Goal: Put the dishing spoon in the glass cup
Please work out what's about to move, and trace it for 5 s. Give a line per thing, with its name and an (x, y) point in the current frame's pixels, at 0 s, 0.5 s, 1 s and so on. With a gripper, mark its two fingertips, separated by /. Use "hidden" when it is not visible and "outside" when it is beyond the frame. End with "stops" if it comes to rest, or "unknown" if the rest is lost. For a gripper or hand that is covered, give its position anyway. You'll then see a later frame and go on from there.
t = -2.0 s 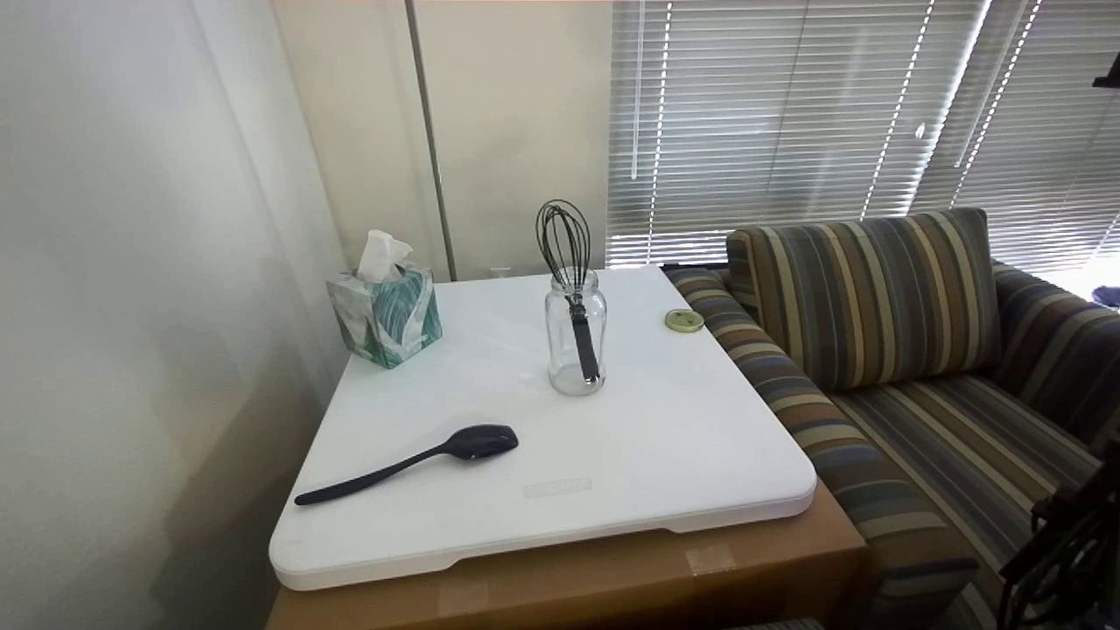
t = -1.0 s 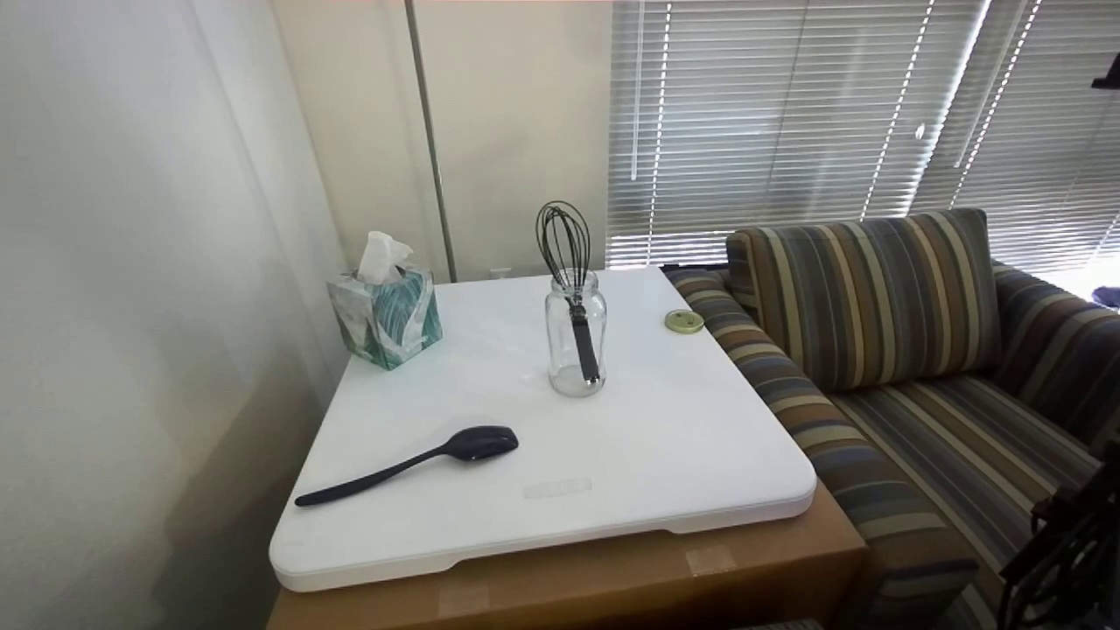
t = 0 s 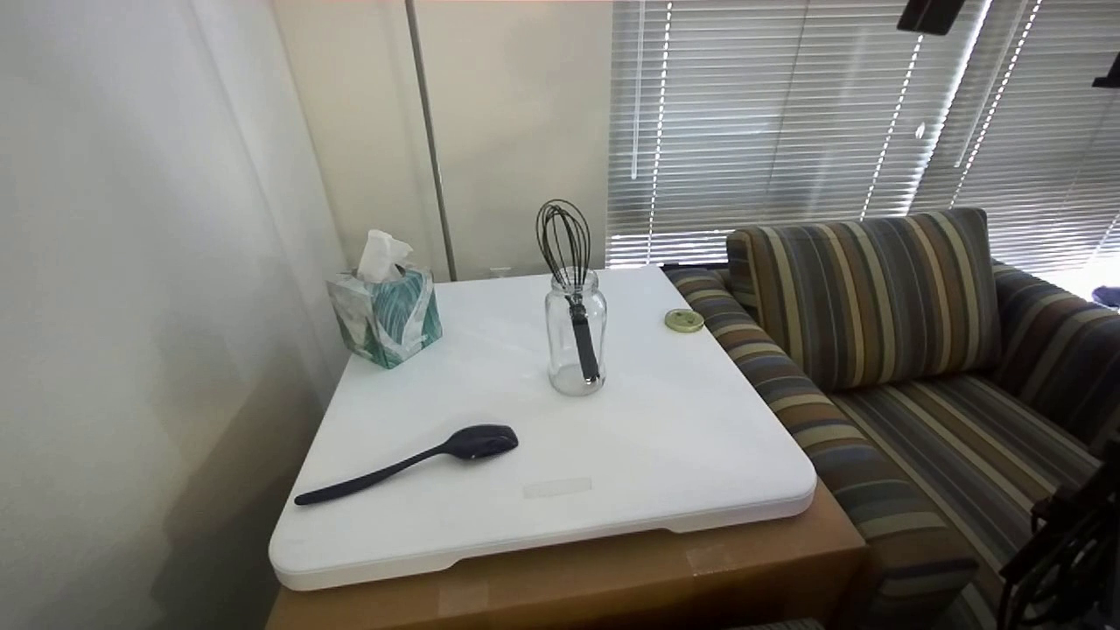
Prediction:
gripper: (908, 26)/(929, 29) (806, 52)/(830, 68) (717, 83)/(741, 114) (653, 131)/(688, 175) (608, 169)/(651, 218) (587, 225)/(630, 275) (591, 223)/(630, 272) (577, 253)/(614, 305) (510, 291)/(538, 345) (468, 345)/(493, 403) (467, 385)/(491, 439)

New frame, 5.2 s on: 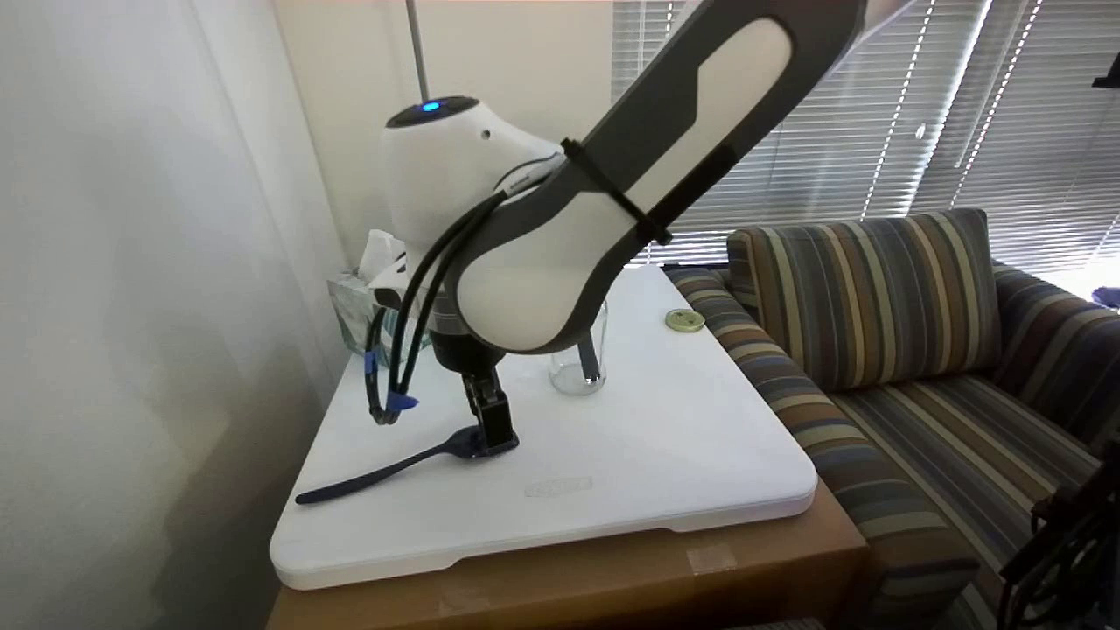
black serving spoon: (420, 459) (420, 459) (420, 459) (420, 459) (420, 461) (421, 449) (419, 425) (398, 357) (407, 251) (415, 144) (486, 48)
gripper: (472, 395)/(495, 448) (467, 417)/(488, 465) (471, 426)/(491, 471) (470, 432)/(490, 478) (470, 435)/(483, 463) (472, 436)/(486, 462) (466, 397)/(483, 422) (441, 332)/(460, 357) (417, 226)/(441, 251) (427, 107)/(453, 134) outside/(536, 24)

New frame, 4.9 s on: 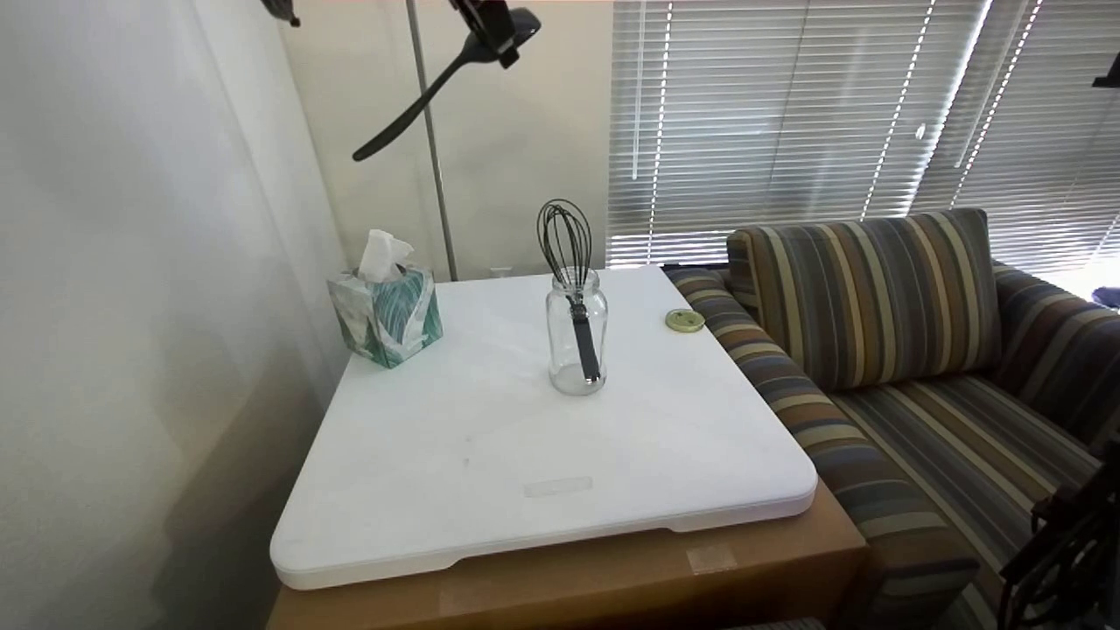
black serving spoon: (455, 67) (570, 0) (663, 4) (675, 59) (669, 103) (635, 128) (616, 141) (611, 143) (615, 132) (636, 129) (646, 139)
gripper: (480, 33)/(506, 59) outside outside outside (673, 62)/(706, 58) (634, 89)/(666, 92) (616, 91)/(647, 101) (616, 95)/(647, 107) (616, 82)/(647, 94) (644, 72)/(676, 83) (656, 84)/(688, 93)

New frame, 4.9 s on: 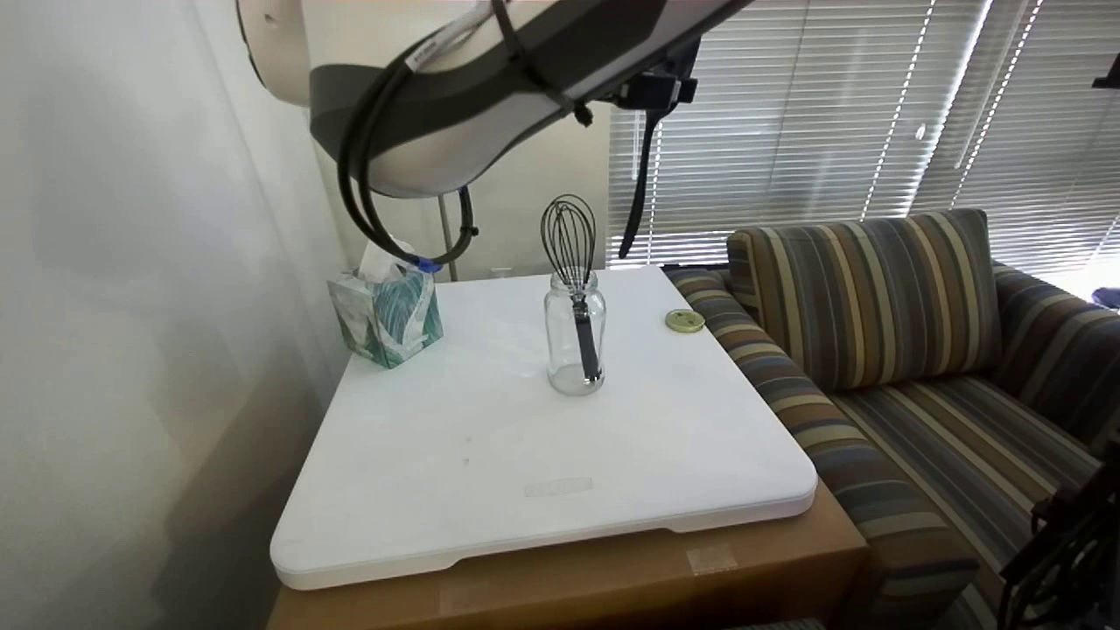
black serving spoon: (649, 137) (636, 144) (623, 152) (615, 158) (616, 166) (617, 215) (617, 265) (618, 304) stops
clear glass jar: (574, 334) (574, 334) (574, 334) (574, 334) (575, 335) (586, 344) (596, 352) (604, 359) stops
black whisk: (574, 285) (573, 286) (573, 287) (572, 287) (574, 288) (584, 294) (594, 301) (602, 306) stops
gripper: (654, 79)/(686, 88) (654, 95)/(686, 105) (624, 111)/(654, 128) (620, 113)/(650, 130) (620, 118)/(650, 135) (625, 156)/(656, 171) (630, 203)/(661, 215) (622, 207)/(666, 224) (615, 200)/(664, 219) (595, 165)/(642, 183) (587, 143)/(628, 152)

